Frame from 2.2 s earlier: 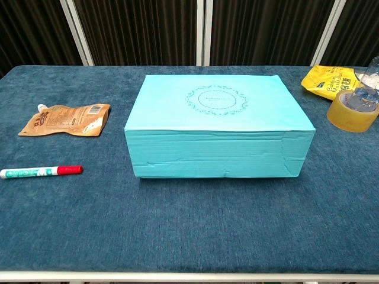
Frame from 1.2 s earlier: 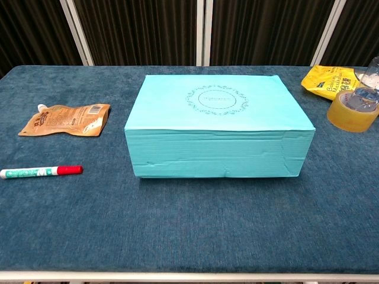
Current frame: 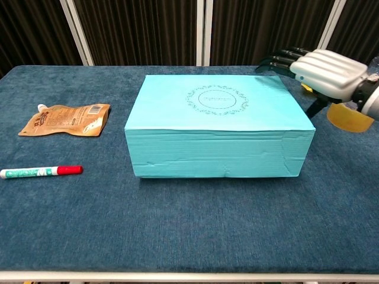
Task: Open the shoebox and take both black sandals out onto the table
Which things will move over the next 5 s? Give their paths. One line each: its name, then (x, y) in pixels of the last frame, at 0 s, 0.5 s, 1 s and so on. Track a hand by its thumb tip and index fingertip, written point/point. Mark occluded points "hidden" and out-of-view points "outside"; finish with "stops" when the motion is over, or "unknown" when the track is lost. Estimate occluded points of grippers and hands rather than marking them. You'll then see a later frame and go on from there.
turquoise shoebox: (217, 126) (195, 127) (180, 111) (178, 89) (181, 96) (180, 105) (178, 115) (178, 115) (178, 115) (175, 114) (166, 112)
black sandal: hidden hidden hidden (179, 110) (182, 119) (181, 119) (180, 121) (180, 121) (180, 121) (176, 120) (167, 113)
black sandal: hidden hidden hidden hidden (185, 116) (183, 115) (182, 114) (182, 114) (182, 114) (179, 114) (173, 113)
right robot hand: (302, 119)/(255, 71) (282, 123)/(241, 88) (264, 111)/(240, 85) (256, 75)/(250, 63) (260, 61)/(262, 52) (263, 84)/(254, 54) (266, 101)/(236, 60) (213, 125)/(177, 79) (208, 129)/(168, 91) (201, 129)/(165, 106) (189, 124)/(166, 110)

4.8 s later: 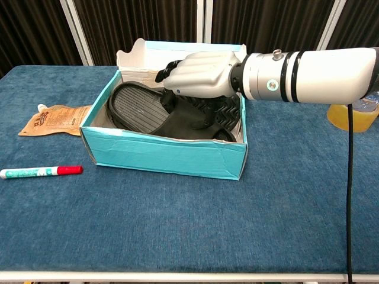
black sandal: (171, 118) (161, 100) (149, 72) (157, 114) (168, 170) (165, 196) (163, 205) (163, 205) (163, 205) (165, 208) (167, 213)
black sandal: (175, 113) (171, 112) (171, 112) (171, 112) (171, 112) (171, 112) (171, 112) (171, 112) (170, 114) (174, 120) (174, 126)
right robot hand: (194, 127)/(169, 113) (185, 109)/(163, 93) (180, 76)/(159, 54) (194, 114)/(170, 96) (210, 167)/(183, 158) (229, 167)/(169, 146) (221, 120)/(166, 84) (204, 100)/(166, 70) (199, 121)/(159, 92) (194, 125)/(160, 98) (185, 123)/(159, 102)

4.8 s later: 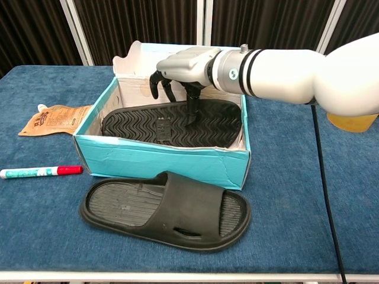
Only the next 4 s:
black sandal: (173, 125) (175, 127) (176, 117) (168, 83) (229, 57) (298, 78) (314, 127) (311, 164) (310, 164)
right robot hand: (186, 124)/(156, 98) (184, 120)/(163, 107) (179, 106)/(166, 98) (176, 66)/(169, 57) (245, 38)/(240, 28) (318, 62)/(313, 53) (338, 92)/(318, 60) (342, 103)/(301, 39) outside

